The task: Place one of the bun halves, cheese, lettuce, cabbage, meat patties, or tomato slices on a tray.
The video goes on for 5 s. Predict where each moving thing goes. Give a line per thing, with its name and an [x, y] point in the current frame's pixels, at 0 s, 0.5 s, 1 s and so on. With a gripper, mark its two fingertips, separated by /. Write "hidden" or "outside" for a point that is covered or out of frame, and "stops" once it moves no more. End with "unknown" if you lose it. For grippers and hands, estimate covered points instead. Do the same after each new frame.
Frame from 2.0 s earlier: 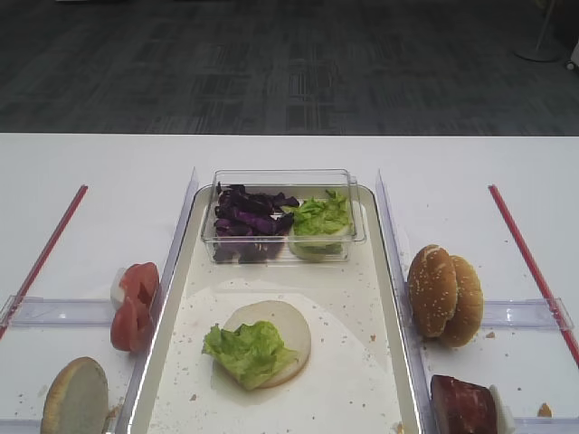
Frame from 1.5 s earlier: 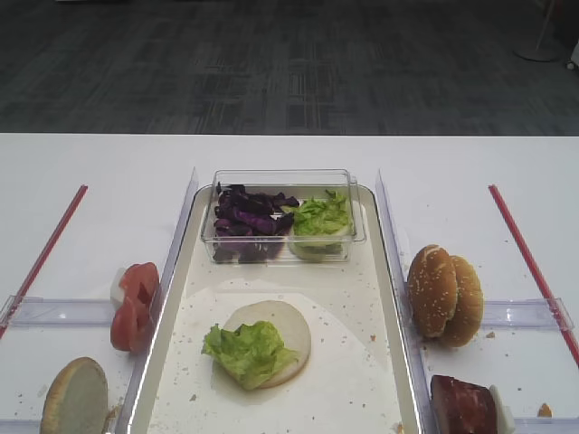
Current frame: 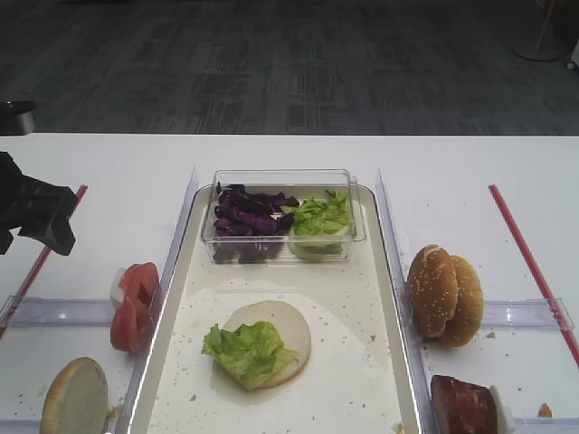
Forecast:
robot's left gripper: [13, 249]/[58, 247] [17, 256]/[63, 255] [25, 249]/[73, 245] [76, 266]/[124, 260] [114, 273]/[162, 268] [129, 287]/[173, 283] [136, 292]/[176, 288] [142, 290]/[176, 286] [134, 294]/[166, 292] [139, 293]/[162, 291] [137, 287]/[157, 287]

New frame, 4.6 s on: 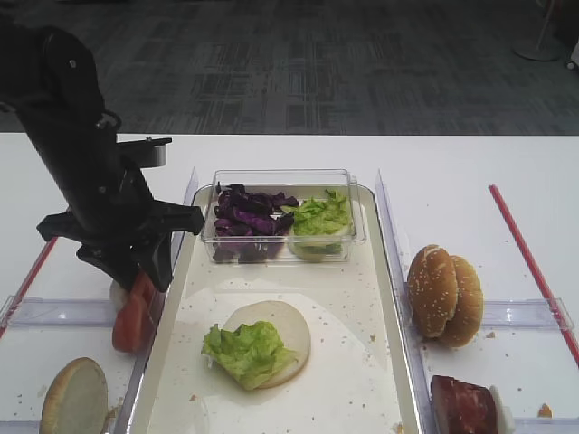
red tomato slice: [137, 308] [136, 308] [135, 307] [134, 307] [136, 289] [138, 271] [155, 263] [193, 269] [225, 260] [254, 258] [269, 290]
robot's left gripper: [140, 288]/[163, 286] [137, 288]/[157, 287] [133, 287]/[147, 287] [136, 287]/[141, 287] [135, 281]/[140, 281] [133, 275]/[138, 275] [135, 241]/[140, 241] [189, 250]/[193, 249] [229, 233]/[232, 232] [249, 239]/[252, 237] [265, 271]/[268, 269]

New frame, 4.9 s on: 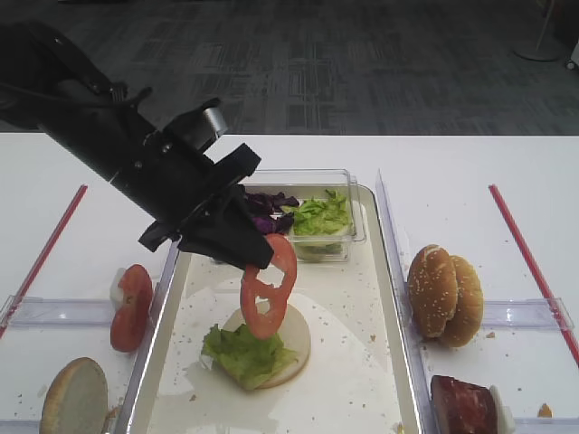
red tomato slice: [269, 286] [270, 310] [270, 323] [271, 320] [271, 320] [268, 326] [268, 338] [269, 345] [269, 343] [269, 337] [267, 333]
robot's left gripper: [265, 266]/[268, 263] [267, 289]/[271, 287] [267, 302]/[270, 299] [268, 300]/[272, 297] [268, 300]/[272, 297] [264, 307]/[268, 305] [264, 326]/[267, 323] [264, 325]/[267, 323] [263, 323]/[267, 320] [264, 315]/[267, 313] [256, 318]/[261, 316]

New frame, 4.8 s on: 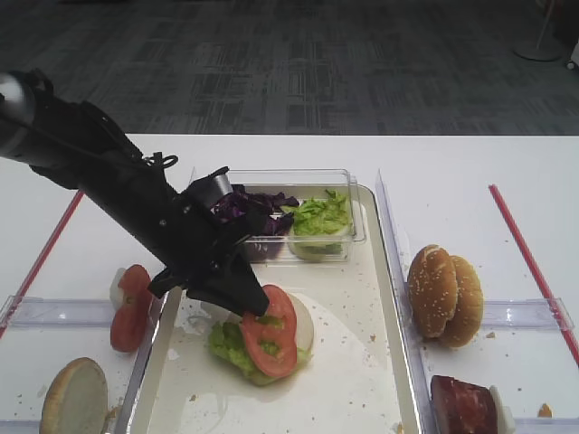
robot's left gripper: [261, 314]/[264, 312] [250, 323]/[267, 315] [249, 314]/[279, 300] [232, 280]/[265, 271] [219, 209]/[255, 207] [155, 183]/[193, 191] [128, 175]/[166, 184] [54, 165]/[95, 169] [44, 170]/[86, 174] outside/[32, 122] outside

